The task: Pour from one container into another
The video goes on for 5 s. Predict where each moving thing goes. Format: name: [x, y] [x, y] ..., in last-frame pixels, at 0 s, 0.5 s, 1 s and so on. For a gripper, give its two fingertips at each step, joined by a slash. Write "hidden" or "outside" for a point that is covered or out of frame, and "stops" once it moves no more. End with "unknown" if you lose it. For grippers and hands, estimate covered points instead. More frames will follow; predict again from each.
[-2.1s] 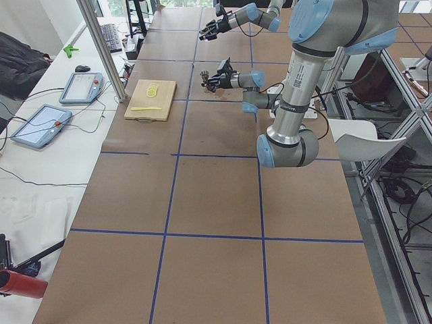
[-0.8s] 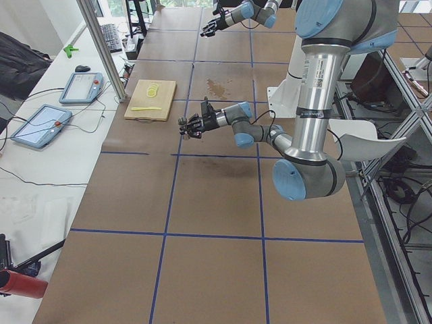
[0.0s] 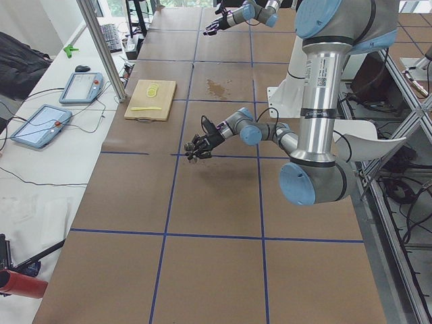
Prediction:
steel jigger: [190, 153] [195, 156] [199, 158] stops
small clear glass: [206, 32] [208, 33] [209, 34] [210, 35] [210, 35] [212, 37] [213, 40] [215, 43] [218, 48] [221, 51] [223, 53]
robot's left gripper: [188, 159]/[186, 156] [192, 162]/[191, 159] [197, 163]/[195, 160] [198, 164]/[195, 161] [201, 165]/[194, 157] [205, 162]/[195, 151] [219, 159]/[209, 149] [228, 155]/[218, 145] [227, 146]/[218, 136] [222, 135]/[215, 126] [216, 128]/[211, 120]
robot's right gripper: [205, 35]/[207, 30] [207, 36]/[209, 32] [208, 37]/[210, 34] [209, 38]/[210, 34] [209, 38]/[211, 34] [210, 39]/[211, 35] [212, 42]/[213, 38] [214, 46]/[215, 42] [217, 51]/[218, 47] [219, 55]/[221, 51] [221, 57]/[222, 53]

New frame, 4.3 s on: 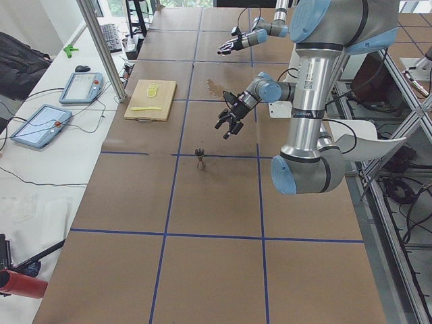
robot's left gripper: [224, 138]/[216, 129] [219, 130]/[213, 122] [213, 124]/[209, 116] [209, 120]/[205, 112] [208, 117]/[205, 108] [207, 115]/[205, 107] [202, 114]/[202, 107] [190, 111]/[196, 105] [159, 125]/[172, 120] [138, 174]/[157, 163] [143, 207]/[162, 192]
robot's right gripper: [219, 54]/[220, 50] [221, 56]/[222, 52] [221, 58]/[223, 53] [223, 59]/[225, 52] [227, 59]/[229, 52] [234, 56]/[235, 48] [243, 53]/[243, 45] [239, 40]/[238, 33] [232, 24]/[230, 19] [227, 15]/[223, 10] [228, 8]/[224, 2]

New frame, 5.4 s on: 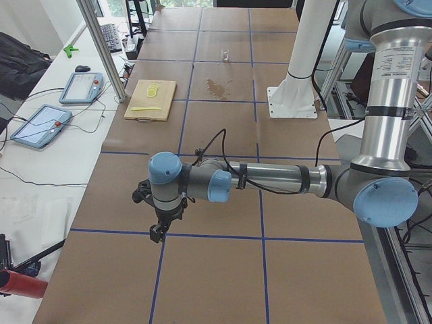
robot's left gripper: [162, 238]/[179, 218] [170, 248]/[183, 226] [172, 240]/[181, 217] [173, 238]/[182, 215] [174, 239]/[181, 215] [173, 238]/[180, 214] [171, 236]/[178, 212] stops
robot's right gripper: [230, 2]/outside [230, 3]/outside [230, 4]/[229, 0] [224, 4]/outside [222, 4]/outside [219, 3]/outside [216, 3]/outside stops

